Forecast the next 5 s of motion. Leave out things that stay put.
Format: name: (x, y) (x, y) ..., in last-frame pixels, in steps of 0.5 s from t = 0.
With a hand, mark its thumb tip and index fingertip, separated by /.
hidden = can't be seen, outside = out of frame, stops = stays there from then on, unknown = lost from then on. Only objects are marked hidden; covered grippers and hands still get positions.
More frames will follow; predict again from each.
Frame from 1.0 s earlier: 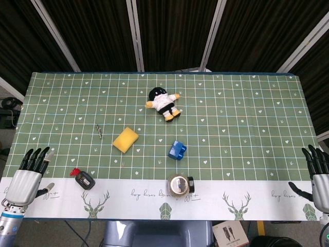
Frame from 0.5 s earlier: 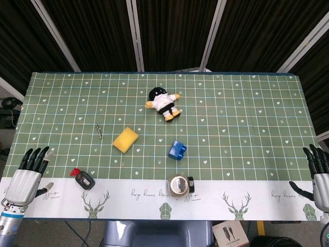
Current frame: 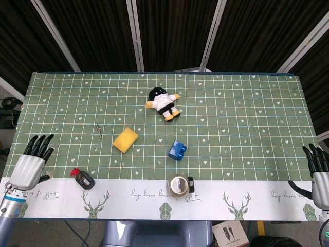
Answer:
left robot hand: (53, 172)/(58, 144) (61, 139)/(69, 123) (75, 135)/(85, 119) (87, 133)/(96, 118) (91, 133)/(98, 118) (94, 132)/(101, 119) (96, 132)/(102, 120) (98, 131)/(101, 125) (100, 129)/(104, 122) (109, 131)/(115, 125) (122, 147)/(127, 142)
right robot hand: (289, 181)/(303, 147) (290, 180)/(307, 147) (295, 181)/(313, 147) (298, 181)/(318, 148) (297, 181)/(317, 147) (296, 180)/(316, 147) stops

